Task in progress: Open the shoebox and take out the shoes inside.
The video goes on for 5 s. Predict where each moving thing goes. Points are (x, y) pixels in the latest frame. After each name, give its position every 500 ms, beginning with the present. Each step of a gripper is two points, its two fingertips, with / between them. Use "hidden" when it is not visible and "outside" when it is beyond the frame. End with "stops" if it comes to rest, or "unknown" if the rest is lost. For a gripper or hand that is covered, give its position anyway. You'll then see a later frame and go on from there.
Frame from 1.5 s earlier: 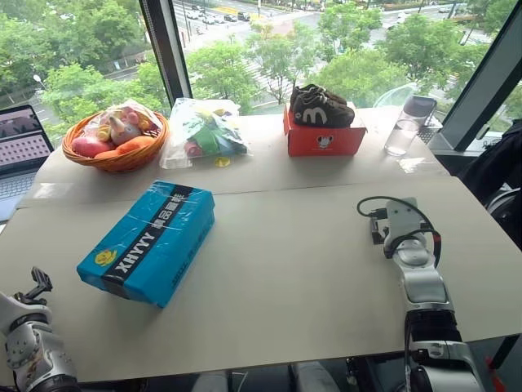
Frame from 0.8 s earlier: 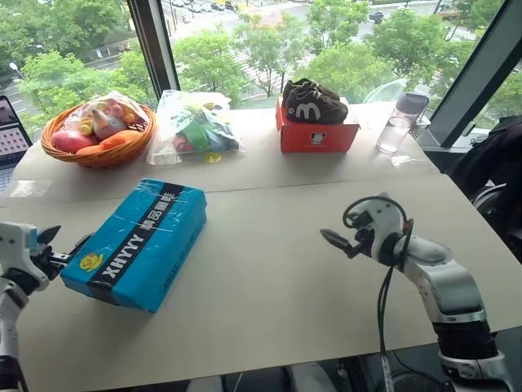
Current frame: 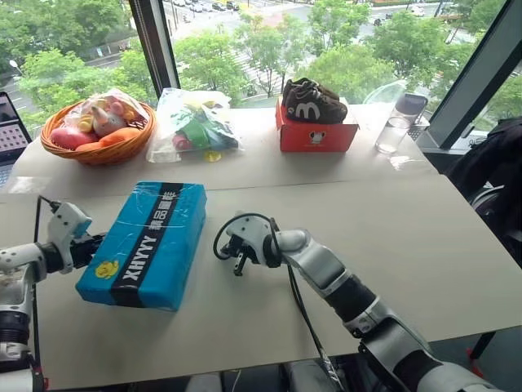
blue shoebox: (145, 246) (190, 241) (235, 235) (235, 235) (235, 235) (232, 234) (234, 224) (230, 220) (186, 237) (191, 237) (194, 238)
left gripper: (112, 238)/(109, 234) (155, 236)/(153, 232) (198, 234)/(197, 229) (174, 276)/(172, 273) (171, 303)/(169, 299) (175, 303)/(174, 300) (178, 301)/(176, 298) (177, 301)/(175, 298) (176, 311)/(174, 308) (150, 256)/(149, 252) (145, 231)/(143, 227)
right gripper: (222, 252)/(223, 248) (246, 243)/(248, 239) (271, 234)/(272, 230) (284, 243)/(286, 240) (277, 243)/(278, 240) (271, 233)/(272, 229) (259, 212)/(259, 208) (247, 201)/(247, 197) (99, 123)/(101, 119) (190, 170)/(192, 166) (239, 218)/(242, 212)

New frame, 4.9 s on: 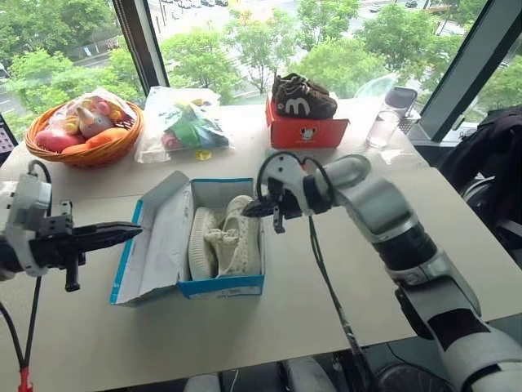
white child's shoe: (241, 238) (241, 238) (241, 237) (239, 237) (240, 235) (238, 234) (206, 223) (259, 183) (313, 142) (337, 182) (344, 203)
white child's shoe: (210, 243) (211, 242) (212, 241) (212, 241) (213, 239) (212, 239) (210, 238) (211, 237) (212, 237) (216, 235) (219, 234)
left gripper: (143, 230)/(141, 227) (152, 232)/(151, 228) (162, 233)/(160, 229) (170, 237)/(168, 234) (172, 240)/(171, 237) (175, 239)/(174, 236) (176, 238)/(175, 235) (174, 235)/(173, 232) (171, 232)/(170, 229) (167, 226)/(165, 222) (160, 220)/(159, 217)
right gripper: (241, 215)/(243, 211) (233, 230)/(237, 215) (226, 246)/(231, 220) (219, 254)/(226, 222) (227, 239)/(228, 225) (227, 235)/(228, 231) (214, 202)/(215, 198) (270, 166)/(272, 162) (327, 130)/(329, 126) (346, 179)/(347, 175) (354, 203)/(357, 199)

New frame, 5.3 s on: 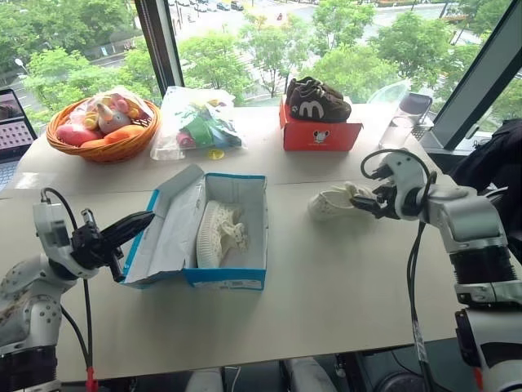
blue shoebox: (198, 229) (198, 229) (198, 229) (197, 229) (195, 227) (196, 226) (201, 221) (206, 220) stops
white child's shoe: (219, 234) (219, 234) (219, 234) (217, 234) (214, 232) (220, 227) (240, 204) (271, 169) (316, 154) (360, 179) (369, 209)
left gripper: (155, 216)/(153, 212) (153, 213)/(151, 209) (151, 210)/(150, 206) (153, 209)/(151, 205) (154, 210)/(153, 206) (157, 209)/(155, 206) (158, 209)/(157, 206) (158, 208)/(157, 205) (160, 206)/(158, 203) (163, 204)/(161, 201) (165, 205)/(163, 202)
right gripper: (350, 200)/(369, 191) (294, 213)/(309, 196) (238, 226)/(249, 200) (229, 247)/(235, 218) (224, 234)/(228, 219) (227, 210)/(228, 205) (233, 177)/(235, 173) (277, 139)/(279, 135) (332, 122)/(334, 118) (382, 154)/(384, 150) (390, 199)/(392, 194)

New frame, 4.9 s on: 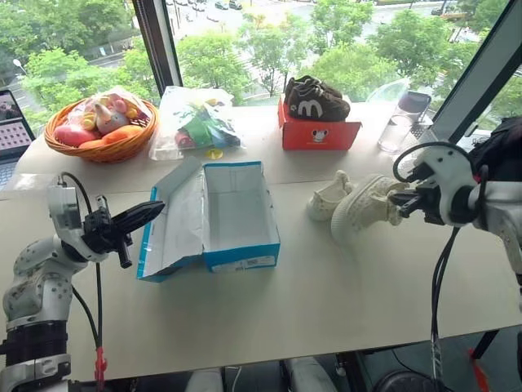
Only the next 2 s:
white child's shoe: (365, 208) (383, 211) (400, 213) (391, 216) (395, 214)
right gripper: (388, 200)/(390, 196) (399, 192)/(401, 188) (410, 185)/(412, 180) (393, 208)/(399, 203) (390, 163)/(411, 158)

